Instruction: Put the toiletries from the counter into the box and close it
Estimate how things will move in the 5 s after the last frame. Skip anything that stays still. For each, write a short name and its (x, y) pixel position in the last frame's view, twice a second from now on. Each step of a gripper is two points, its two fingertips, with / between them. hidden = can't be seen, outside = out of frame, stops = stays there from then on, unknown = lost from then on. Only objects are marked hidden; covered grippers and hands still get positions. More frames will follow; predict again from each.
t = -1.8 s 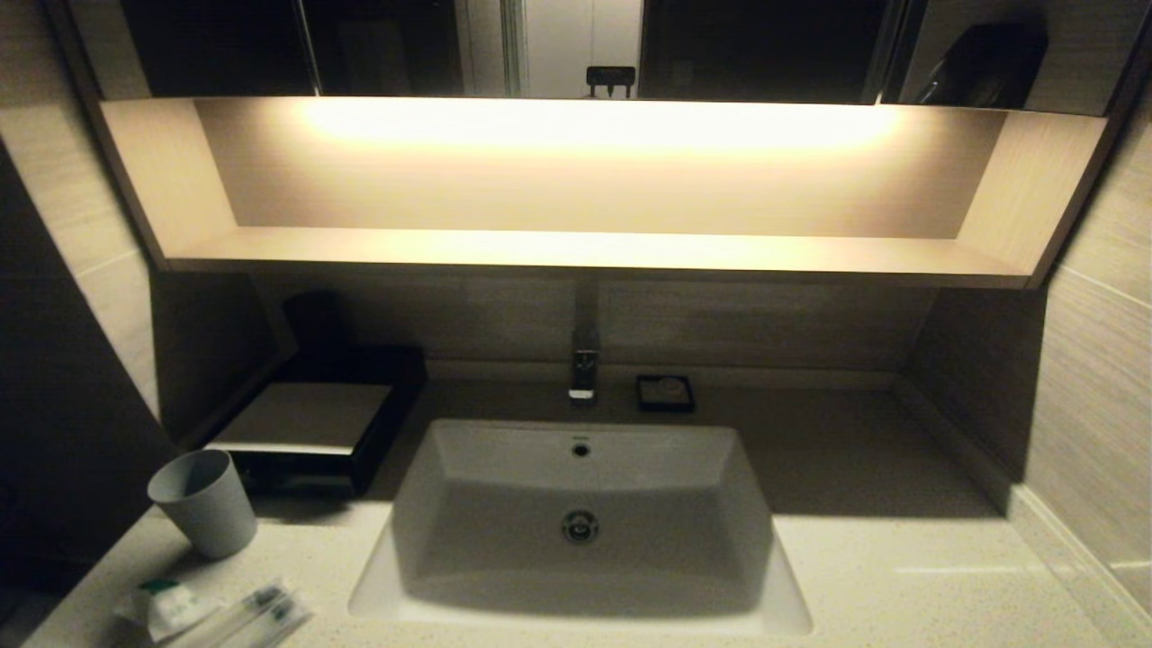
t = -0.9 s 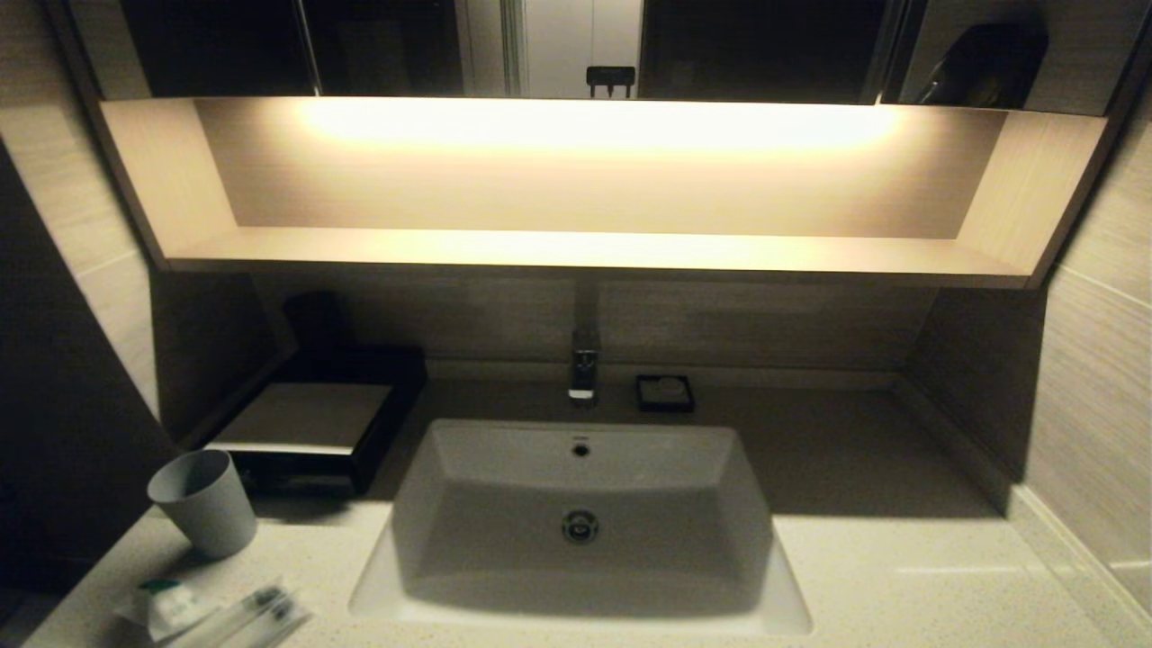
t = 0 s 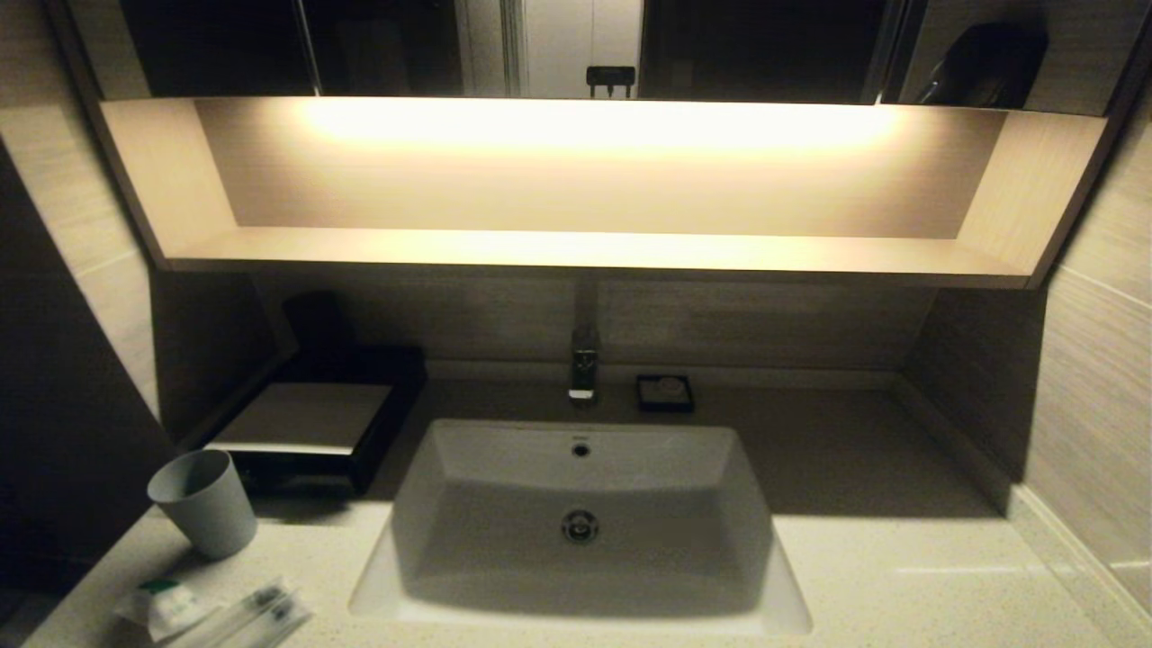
robot's left gripper: outside outside outside outside outside (104, 543)/(107, 543) (161, 545)/(164, 544) (163, 526)/(166, 525) (173, 536)/(176, 536) (166, 550)/(198, 542) (152, 564)/(232, 543)

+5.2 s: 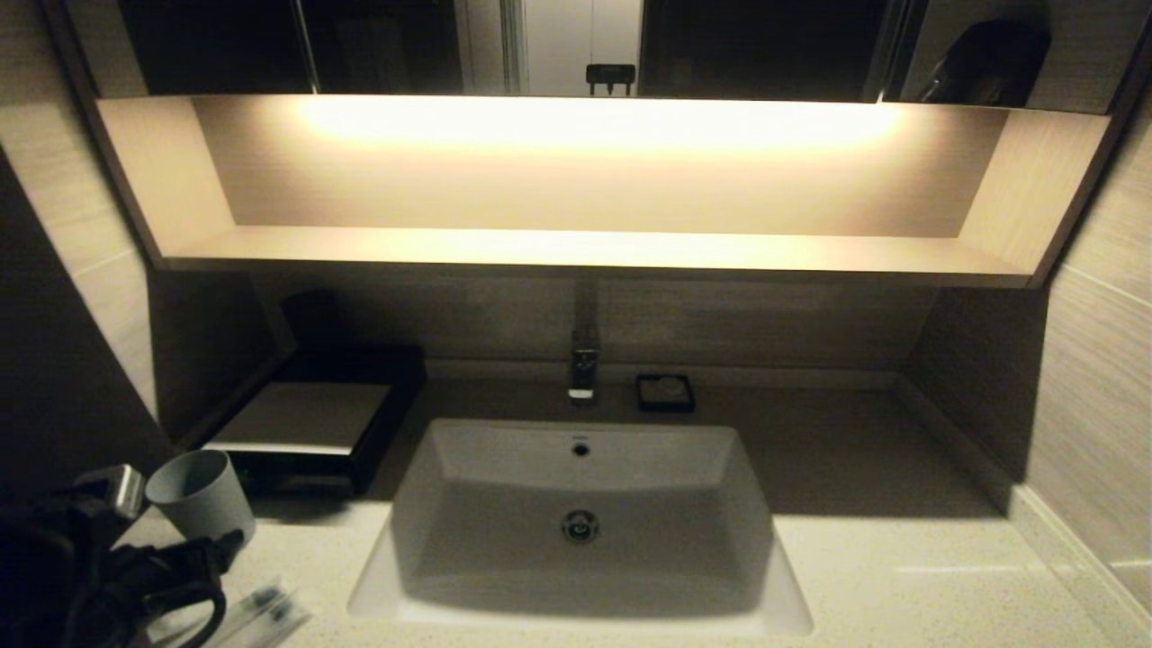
grey plastic cup: (205, 504) (205, 504) (205, 504) (205, 504) (205, 504) (205, 504) (202, 503) (198, 503) (196, 502) (183, 489) (168, 461)
robot's left gripper: (150, 565)/(240, 542) (144, 557)/(243, 530) (148, 569)/(249, 540) (153, 557)/(253, 528) (161, 548)/(258, 520) (167, 543)/(263, 516) (170, 541)/(264, 514) (172, 534)/(253, 511) (184, 530)/(242, 513) (166, 518)/(226, 501) (148, 490)/(212, 477)

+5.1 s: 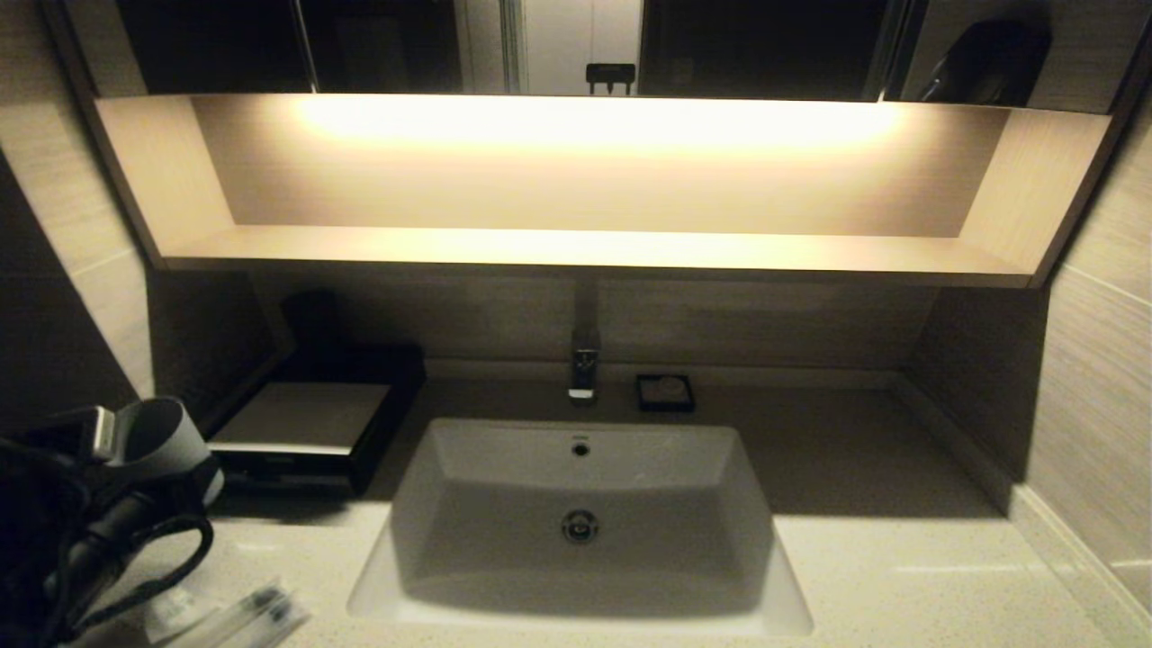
grey plastic cup: (166, 457) (179, 408) (235, 364) (261, 371) (269, 386) (276, 393) (280, 396) (284, 399) (288, 395) (296, 385) (298, 384)
robot's left gripper: (148, 481)/(212, 468) (150, 426)/(214, 413) (227, 383)/(284, 375) (246, 394)/(300, 388) (255, 407)/(308, 402) (262, 414)/(314, 409) (267, 413)/(318, 408) (271, 418)/(321, 415) (277, 415)/(327, 411) (284, 399)/(332, 396) (287, 400)/(335, 397)

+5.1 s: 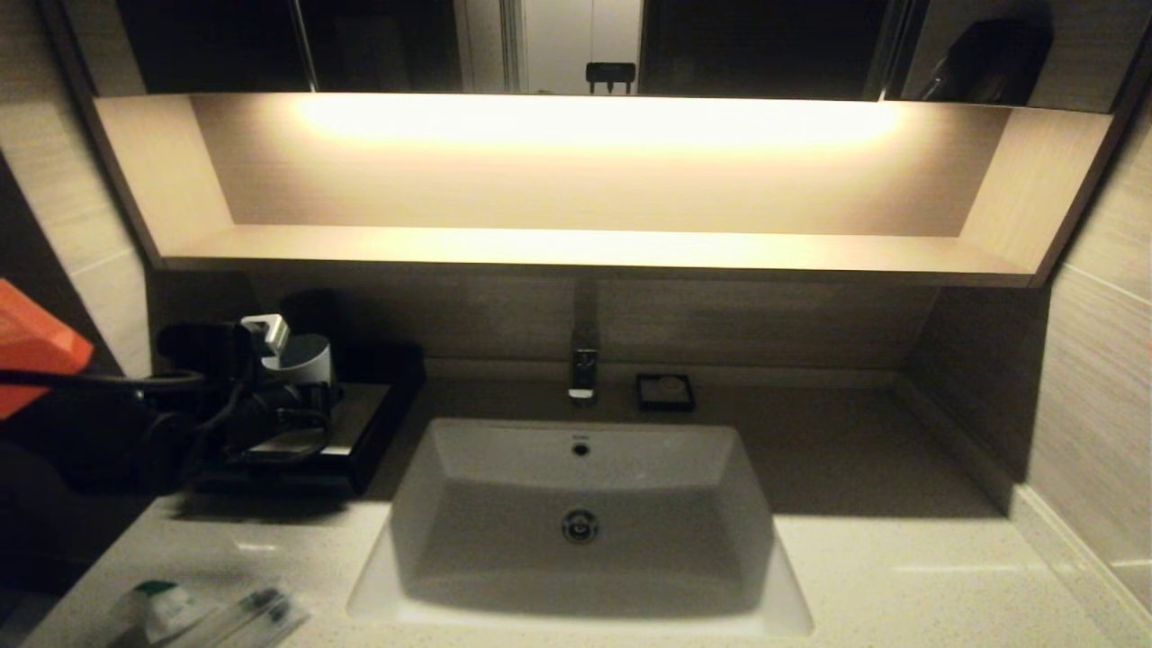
grey plastic cup: (299, 383) (304, 383) (309, 380) (313, 375) (315, 369) (317, 363) (318, 359) (320, 356) stops
robot's left gripper: (288, 400)/(335, 397) (294, 401)/(340, 398) (298, 398)/(343, 395) (302, 392)/(346, 390) (304, 387)/(348, 384) (306, 380)/(350, 377) (307, 373)/(350, 370) (310, 373)/(353, 370) (313, 372)/(355, 370) (314, 368)/(355, 366) (315, 363)/(356, 360)

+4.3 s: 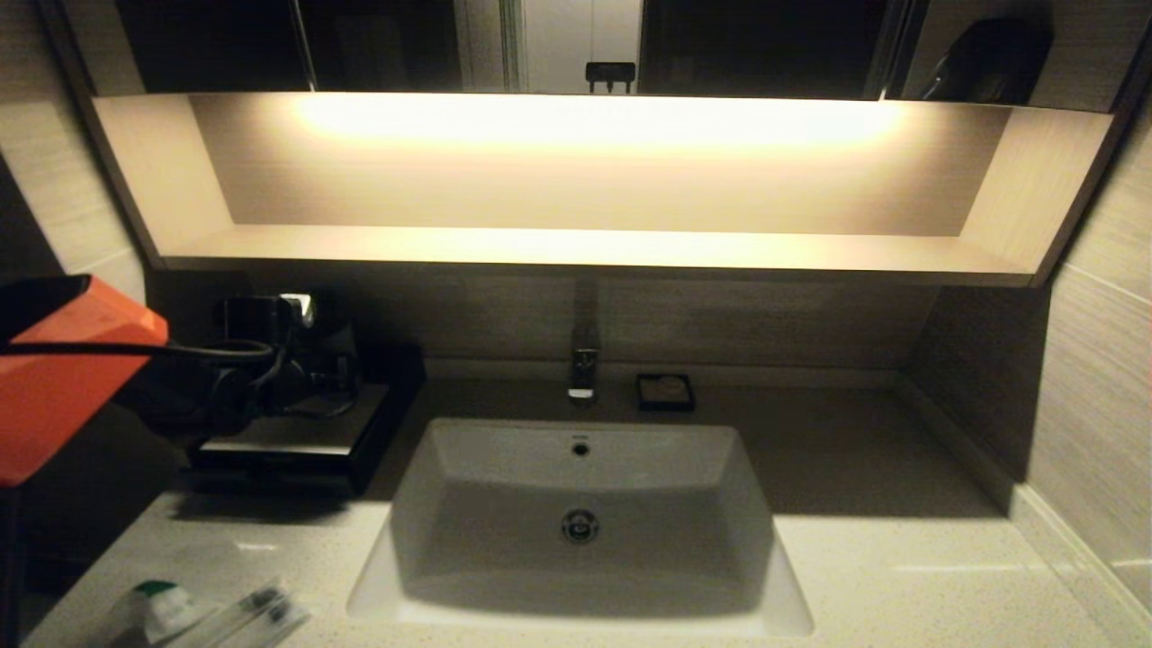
robot's left gripper: (313, 370)/(355, 367) (315, 365)/(356, 362) (316, 363)/(357, 360) (318, 362)/(359, 359) (319, 359)/(359, 356) (321, 356)/(361, 354) stops

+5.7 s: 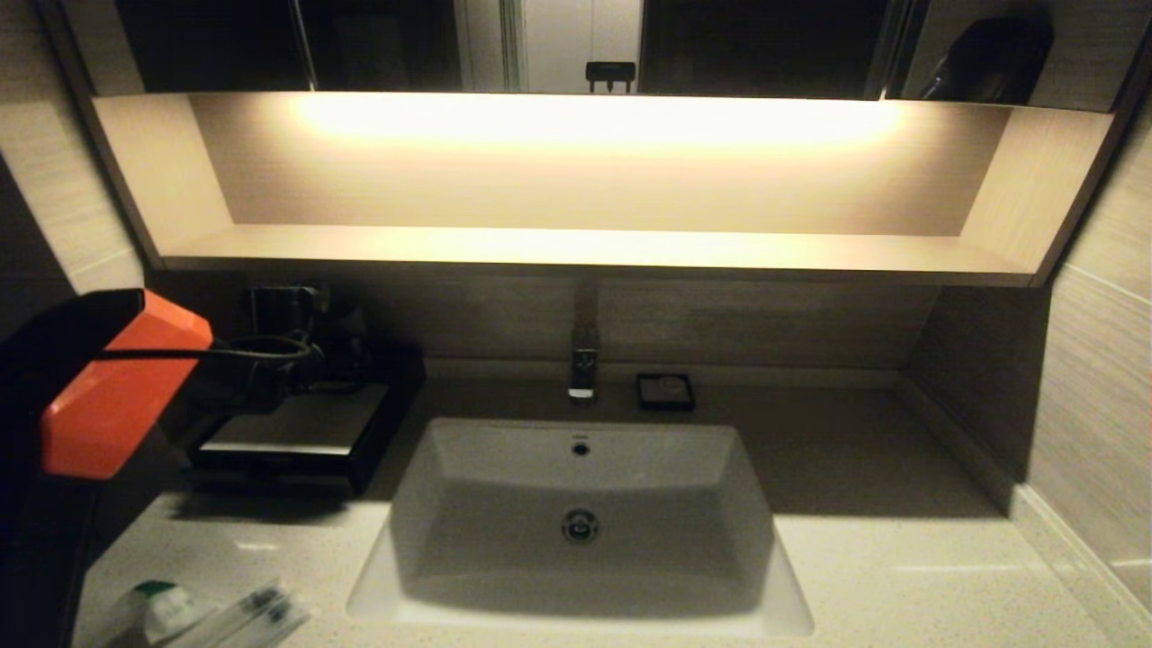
robot's left gripper: (327, 348)/(366, 345) (327, 348)/(366, 345) (327, 349)/(366, 346) (321, 350)/(373, 346) (314, 350)/(375, 345) (309, 353)/(374, 345) (294, 368)/(364, 358) (257, 395)/(337, 383) (196, 452)/(292, 434) (145, 501)/(207, 487) (99, 572)/(102, 571)

